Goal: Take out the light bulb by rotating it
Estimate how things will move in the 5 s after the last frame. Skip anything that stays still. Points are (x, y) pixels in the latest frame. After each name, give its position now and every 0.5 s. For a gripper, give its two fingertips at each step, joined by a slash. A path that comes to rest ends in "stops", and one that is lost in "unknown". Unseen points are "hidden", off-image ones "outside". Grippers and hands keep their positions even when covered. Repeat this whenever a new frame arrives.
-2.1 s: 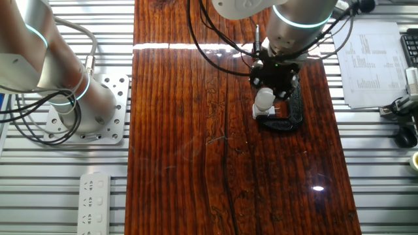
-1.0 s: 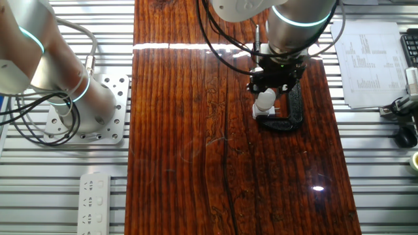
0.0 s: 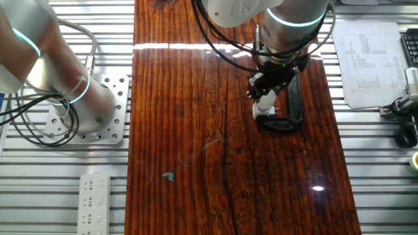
gripper: (259, 99)/(274, 94) (260, 100)/(273, 93) (261, 101)/(272, 92) (262, 102)/(272, 91) (263, 103)/(271, 91) (265, 103)/(271, 90) (266, 103)/(270, 90) (267, 103)/(271, 90) (268, 102)/(272, 89) (269, 103)/(276, 85) (267, 101)/(278, 85)

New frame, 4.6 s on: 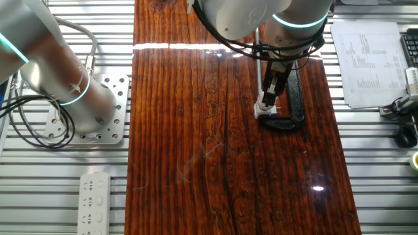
gripper: (269, 102)/(276, 85) (267, 100)/(279, 85) (264, 98)/(282, 88) (262, 95)/(284, 92) (262, 90)/(284, 98) (266, 87)/(281, 102) (269, 88)/(275, 100) (270, 85)/(276, 101) (269, 83)/(276, 102) (269, 87)/(273, 101) (268, 89)/(273, 102)

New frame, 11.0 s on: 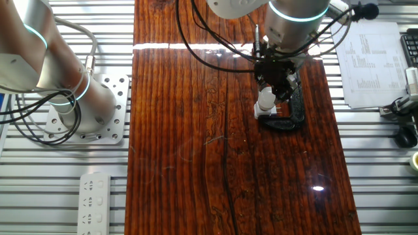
gripper: (263, 91)/(276, 100) (263, 92)/(277, 99) (262, 93)/(278, 98) (263, 94)/(279, 97) (263, 96)/(279, 96) (263, 97)/(279, 95) (263, 98)/(279, 94) (264, 99)/(278, 92) (265, 100)/(277, 91) stops

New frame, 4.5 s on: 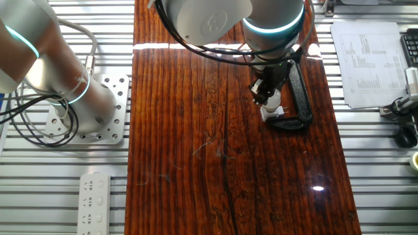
white light bulb: (272, 100) (272, 100) (273, 99) (273, 97) (276, 91) (285, 85) (292, 82) (295, 77) (298, 72) (306, 65) (312, 60)
gripper: (266, 101)/(277, 90) (267, 101)/(276, 89) (267, 100)/(277, 89) (267, 97)/(278, 86) (268, 92)/(280, 82) (276, 85)/(291, 77) (287, 83)/(304, 78) (288, 80)/(305, 79) (291, 69)/(307, 74) (301, 57)/(314, 65) (309, 51)/(320, 61)

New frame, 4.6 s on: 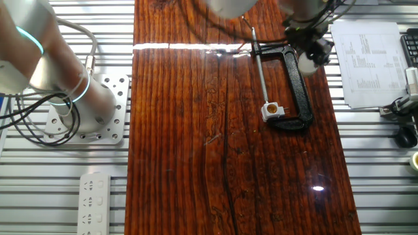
white light bulb: (308, 63) (313, 59) (317, 60) (319, 62) (317, 64) (317, 64) (308, 72) (332, 61) (347, 54) stops
gripper: (303, 55)/(316, 64) (309, 51)/(319, 62) (313, 53)/(322, 64) (312, 54)/(320, 65) (313, 56)/(321, 67) (313, 56)/(322, 66) (310, 53)/(323, 69) (307, 49)/(328, 73) (310, 55)/(330, 75) (310, 61)/(324, 79) (299, 70)/(310, 88)

